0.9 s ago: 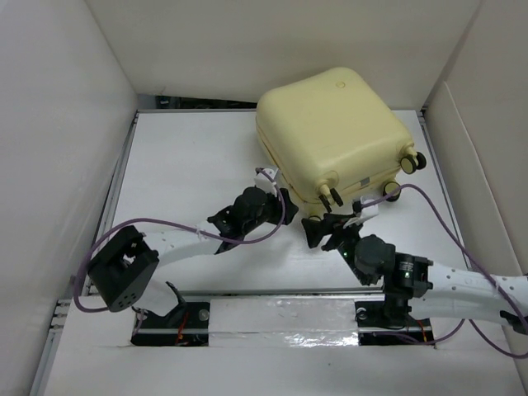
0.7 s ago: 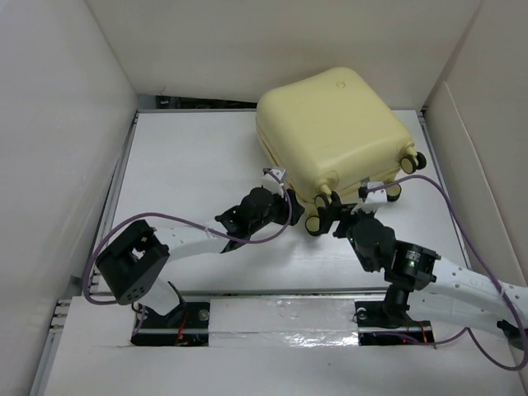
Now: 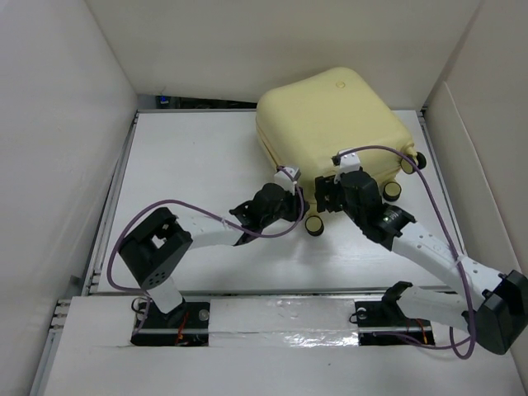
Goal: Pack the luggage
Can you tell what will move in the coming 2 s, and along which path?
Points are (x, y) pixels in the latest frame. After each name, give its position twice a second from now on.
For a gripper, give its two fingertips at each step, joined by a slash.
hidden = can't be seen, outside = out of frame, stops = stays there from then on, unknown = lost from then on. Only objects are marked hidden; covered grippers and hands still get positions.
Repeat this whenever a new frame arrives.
yellow hard-shell suitcase: (334, 142) (334, 140) (332, 139) (322, 135) (321, 135)
robot's left gripper: (300, 202)/(308, 205) (303, 202)/(305, 202) (292, 197)/(294, 197) (256, 178)/(260, 178) (226, 188)/(244, 183)
robot's right gripper: (317, 192)/(341, 186) (317, 193)/(338, 187) (320, 196)/(340, 189) (319, 200)/(319, 200) (309, 200)/(315, 197)

